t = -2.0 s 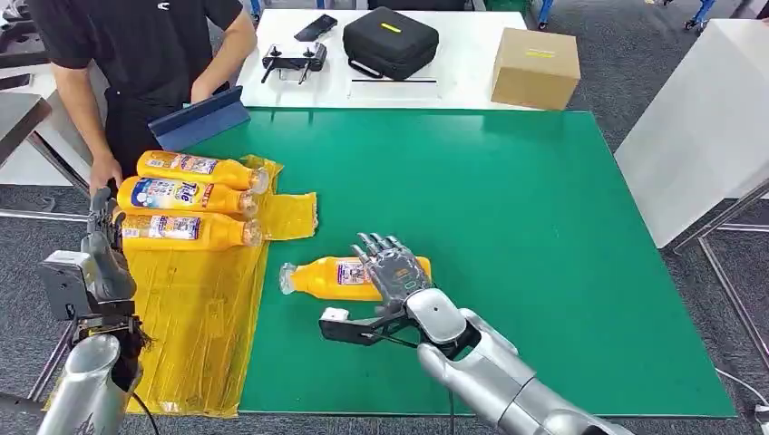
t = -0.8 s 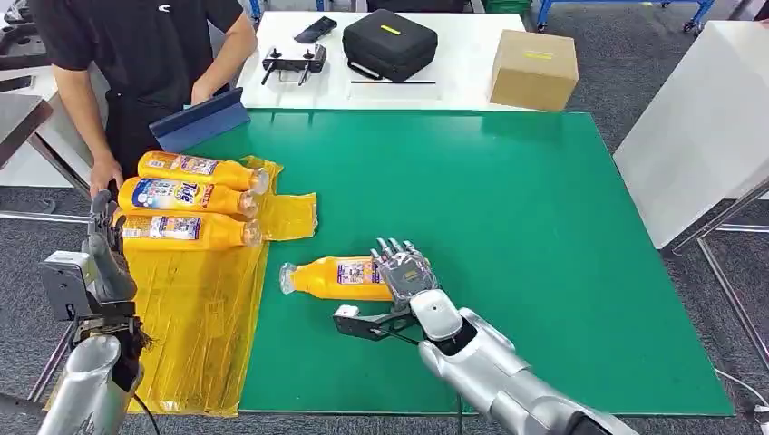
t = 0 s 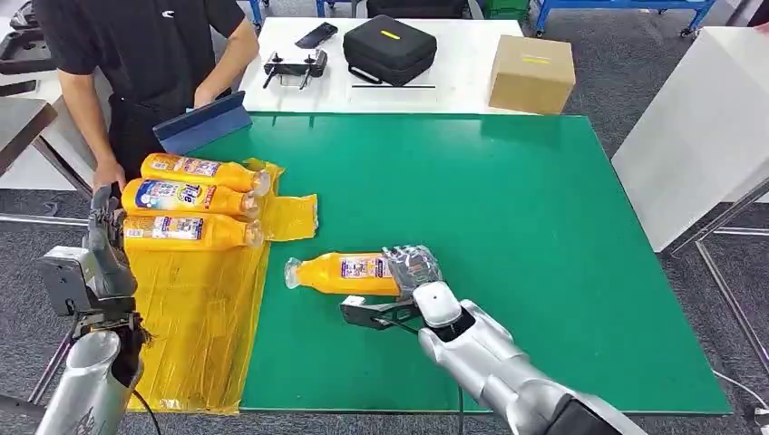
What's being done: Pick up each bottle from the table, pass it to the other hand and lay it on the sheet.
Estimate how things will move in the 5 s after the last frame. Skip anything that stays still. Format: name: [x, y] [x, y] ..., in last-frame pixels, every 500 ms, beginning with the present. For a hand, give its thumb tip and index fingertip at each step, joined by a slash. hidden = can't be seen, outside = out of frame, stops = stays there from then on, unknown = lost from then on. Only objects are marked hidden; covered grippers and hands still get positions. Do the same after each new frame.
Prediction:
orange detergent bottle: [363, 274] [363, 274] [365, 272] [333, 204] [282, 197] [231, 190] [237, 189] [305, 151] [356, 135] [351, 149] [311, 181]
left robot hand: [121, 214]/[114, 184] [121, 213]/[114, 184] [121, 215]/[114, 185] [150, 226]/[132, 201] [205, 228]/[180, 196] [260, 231]/[228, 192] [265, 226]/[242, 189] [267, 213]/[250, 174] [275, 217]/[231, 168] [275, 219]/[236, 168] [281, 210]/[249, 165]
right robot hand: [393, 294]/[384, 250] [393, 294]/[384, 250] [396, 294]/[389, 250] [367, 237]/[371, 193] [333, 236]/[332, 184] [300, 234]/[292, 174] [302, 233]/[293, 176] [351, 198]/[353, 151] [382, 184]/[398, 142] [377, 195]/[392, 155] [340, 217]/[357, 180]

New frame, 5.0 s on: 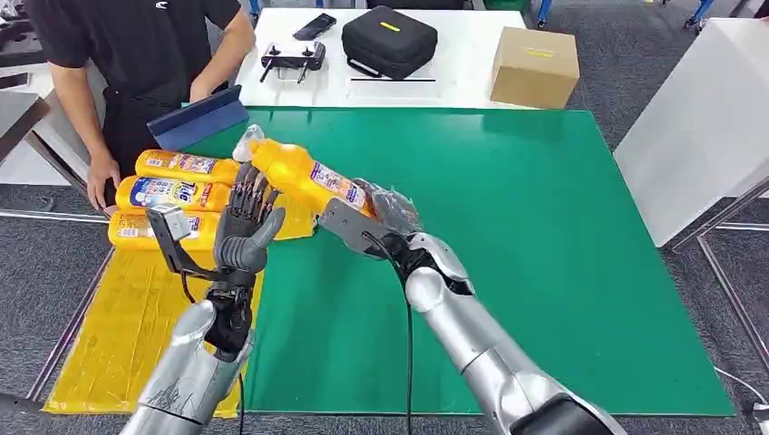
orange detergent bottle: [311, 181] [308, 176] [309, 173] [310, 157] [309, 157] [307, 167] [298, 178] [291, 184] [286, 187] stops
left robot hand: [281, 210]/[249, 165] [284, 197]/[250, 156] [287, 194]/[254, 155] [289, 193]/[256, 154] [289, 192]/[256, 154] [292, 190]/[257, 153] [291, 189]/[257, 151] [290, 185]/[257, 147] [289, 180]/[258, 142] [290, 175]/[258, 138] [288, 174]/[268, 145]
right robot hand: [340, 217]/[357, 180] [333, 216]/[351, 181] [332, 213]/[353, 176] [335, 202]/[358, 157] [336, 205]/[358, 158] [334, 210]/[355, 166] [324, 218]/[347, 172] [316, 223]/[340, 176] [309, 226]/[334, 180] [304, 228]/[329, 183] [304, 228]/[328, 181]

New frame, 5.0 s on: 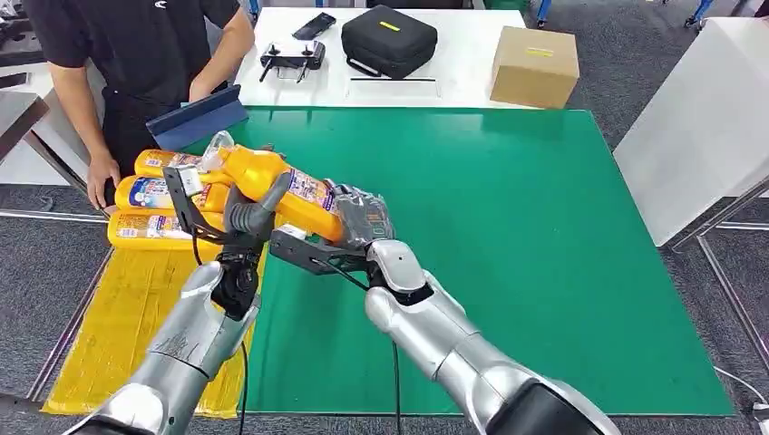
orange detergent bottle: [281, 190] [281, 190] [281, 192] [280, 191] [273, 191] [246, 198] [180, 195] [165, 216] [150, 237] [120, 292] [119, 306]
left robot hand: [288, 174]/[268, 145] [288, 173]/[269, 147] [294, 175]/[274, 145] [291, 174]/[272, 145] [283, 172]/[264, 142] [249, 173]/[228, 143] [191, 179]/[166, 148] [176, 217]/[179, 177] [162, 255]/[192, 207] [156, 317]/[180, 273] [154, 338]/[180, 288]
right robot hand: [304, 228]/[328, 181] [304, 228]/[327, 181] [298, 234]/[320, 181] [298, 234]/[320, 183] [303, 224]/[328, 176] [342, 192]/[374, 144] [445, 162]/[473, 107] [457, 164]/[482, 112] [469, 167]/[491, 117] stops
human hand on the left: [118, 187]/[103, 209] [120, 186]/[106, 209] [130, 178]/[113, 207] [125, 181]/[111, 207] [122, 183]/[108, 208] stops

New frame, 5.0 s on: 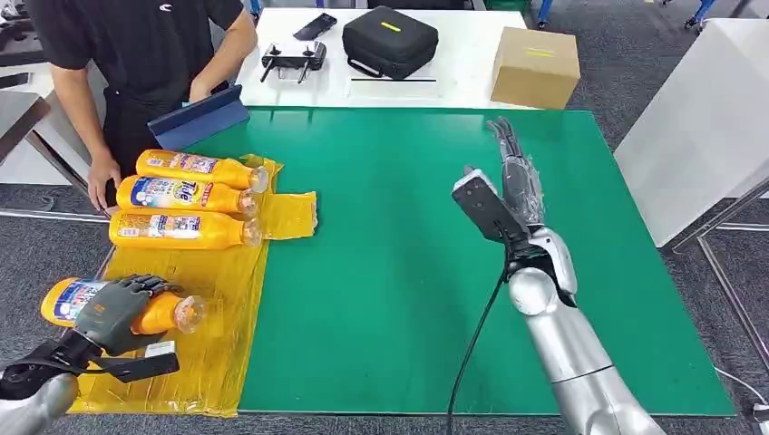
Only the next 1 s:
orange detergent bottle: [119, 306] [150, 288] [181, 270]
left robot hand: [154, 338]/[180, 288] [177, 302]/[199, 254] [200, 266]/[218, 219]
right robot hand: [467, 168]/[488, 121] [457, 171]/[476, 126] [446, 174]/[465, 130]

